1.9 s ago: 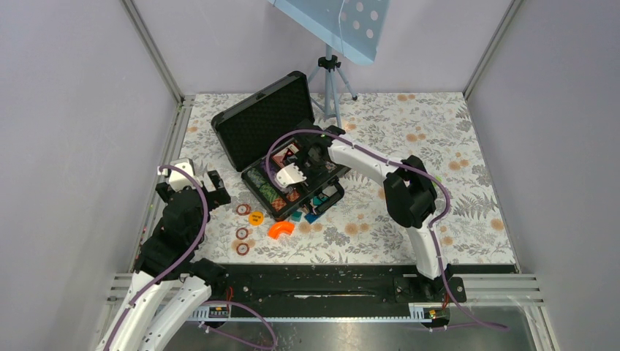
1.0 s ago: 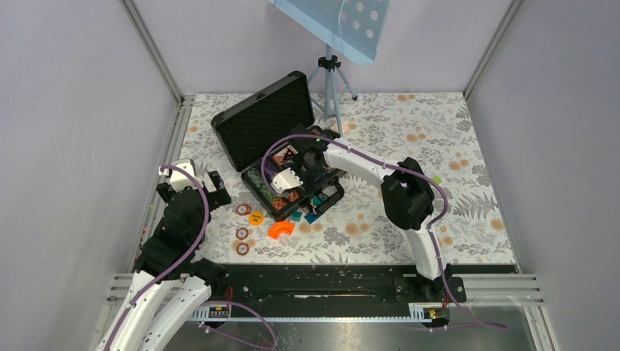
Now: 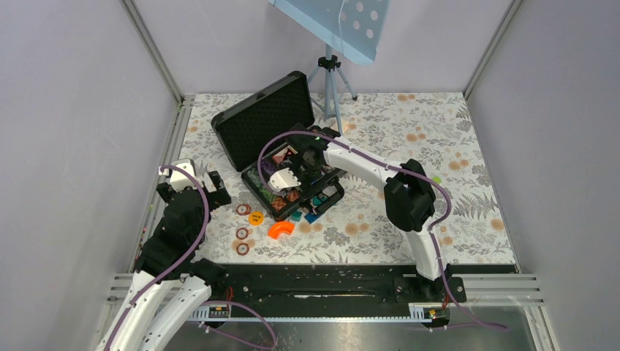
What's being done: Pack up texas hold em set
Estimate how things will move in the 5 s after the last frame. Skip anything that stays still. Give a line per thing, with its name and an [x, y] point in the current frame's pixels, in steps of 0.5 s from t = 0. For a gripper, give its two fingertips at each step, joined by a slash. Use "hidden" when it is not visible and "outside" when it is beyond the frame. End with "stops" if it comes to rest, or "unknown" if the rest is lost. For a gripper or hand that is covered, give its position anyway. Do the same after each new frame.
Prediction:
robot's right gripper: [312, 191]/[297, 172] [294, 180]/[292, 156] [286, 150]/[304, 144] [290, 160]/[307, 154] [294, 166]/[308, 159] [295, 168]/[307, 161] [294, 169]/[307, 161] [293, 171]/[301, 166] [292, 173]/[303, 166] [290, 169]/[305, 160] [350, 157]/[370, 156]

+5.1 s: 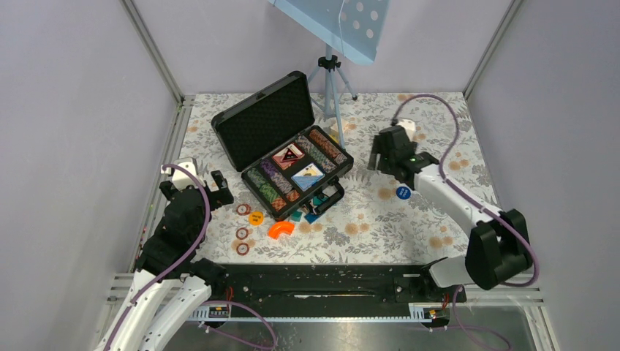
robot's right gripper: [374, 162]/[397, 166] [412, 162]/[432, 174] [397, 180]/[417, 191] [396, 186]/[412, 195] [398, 191]/[409, 197] [388, 189]/[401, 192] [394, 180]/[407, 184] [406, 187]/[406, 187] [404, 187]/[406, 188] [397, 168]/[416, 183] [396, 175]/[415, 191]

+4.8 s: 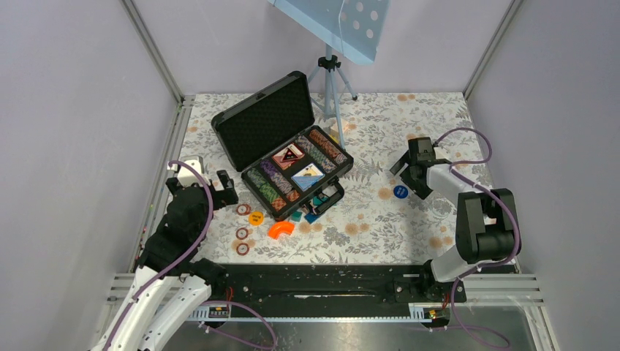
robot's right gripper: [396, 175]/[416, 191] [389, 174]/[409, 189] [384, 176]/[406, 188] [378, 179]/[401, 187] [383, 177]/[405, 183] [381, 180]/[405, 188] [381, 178]/[403, 189] [378, 177]/[400, 187] [372, 176]/[394, 185] [380, 178]/[403, 186] [375, 181]/[398, 189]

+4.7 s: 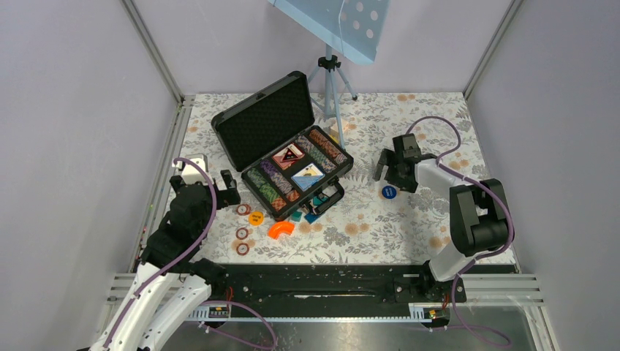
blue round blind button: [388, 192] [387, 192] [386, 192] [378, 190] stops
robot's right gripper: [377, 179]/[400, 188] [374, 184]/[398, 190] [370, 185]/[394, 190] [361, 187]/[385, 190] [373, 162]/[399, 166] [375, 174]/[401, 176] [370, 184]/[394, 186] [370, 188]/[392, 192] [368, 183]/[387, 186] stops

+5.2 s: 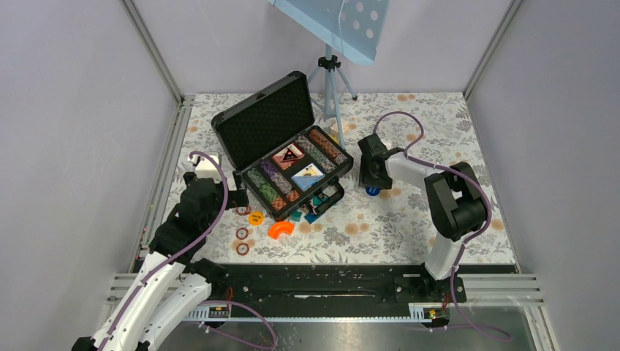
blue round blind button: [372, 189] [370, 189] [370, 189] [370, 189] [370, 189] [371, 190] [373, 190] [367, 187] [347, 183] [324, 179] [312, 178]
robot's right gripper: [365, 186]/[381, 188] [363, 187]/[379, 188] [363, 187]/[380, 189] [363, 187]/[379, 189] [364, 187]/[378, 189] [365, 188]/[379, 189] [368, 189]/[381, 190] [363, 187]/[377, 187] [331, 175]/[346, 173] [306, 173]/[319, 170] [305, 179]/[324, 174]

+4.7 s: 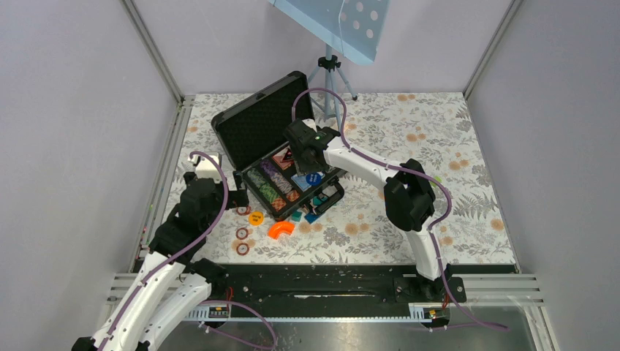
robot's left gripper: [214, 185]/[245, 184] [214, 185]/[245, 184] [214, 185]/[245, 184] [214, 185]/[245, 184] [214, 185]/[245, 184] [215, 186]/[246, 185] [228, 198]/[256, 191] [235, 211]/[260, 203] [239, 215]/[263, 207] [242, 218]/[264, 212] [244, 219]/[263, 214]
robot's right gripper: [304, 173]/[319, 169] [306, 182]/[325, 178] [304, 181]/[321, 179] [301, 177]/[316, 175] [298, 174]/[315, 172] [309, 183]/[328, 180] [337, 204]/[357, 201] [345, 212]/[365, 210] stops

